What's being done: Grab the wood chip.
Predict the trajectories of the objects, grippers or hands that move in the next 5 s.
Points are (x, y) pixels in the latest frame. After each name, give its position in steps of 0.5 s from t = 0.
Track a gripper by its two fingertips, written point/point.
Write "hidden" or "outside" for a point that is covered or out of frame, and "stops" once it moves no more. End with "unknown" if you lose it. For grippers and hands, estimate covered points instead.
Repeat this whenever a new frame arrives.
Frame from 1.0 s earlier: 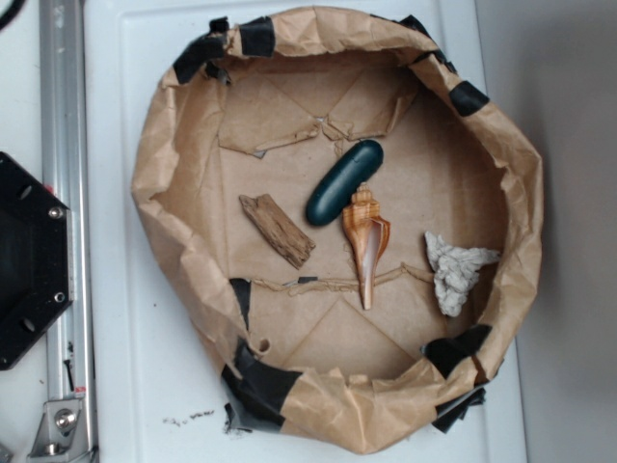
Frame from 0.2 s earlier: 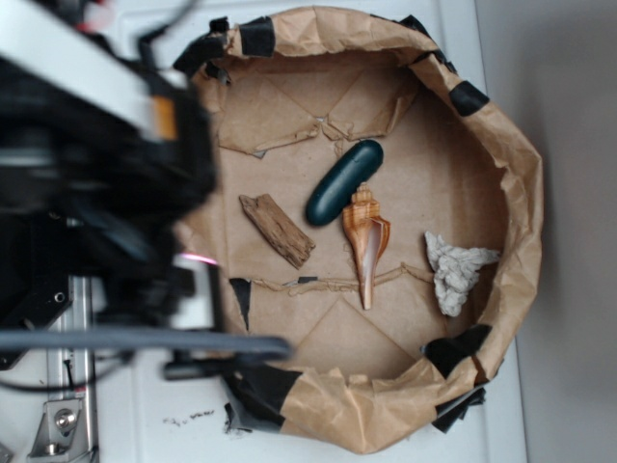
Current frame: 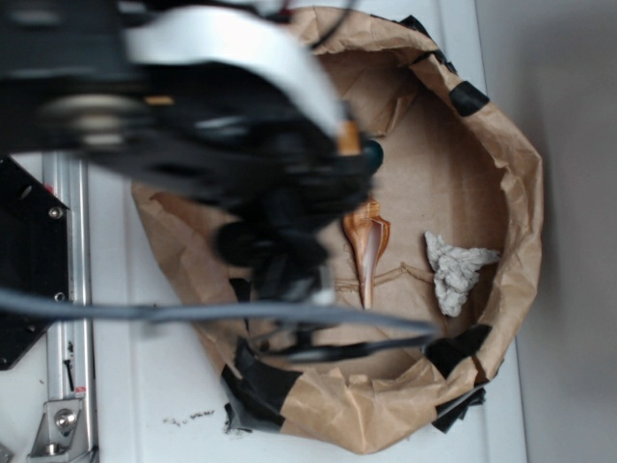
dark green toy cucumber: (344, 182) (344, 182) (344, 182) (344, 182) (344, 182) (344, 182) hidden (344, 182) (344, 182) (376, 170) (373, 171)
black robot gripper: (294, 251)/(280, 159) (276, 234)/(262, 152) (258, 218)/(245, 145) (287, 223)/(272, 163) (293, 232)/(276, 171) (330, 296)/(299, 185) (345, 289)/(301, 169) (303, 249)/(278, 171) (308, 255)/(282, 180) (344, 269)/(321, 195) (339, 275)/(315, 198)

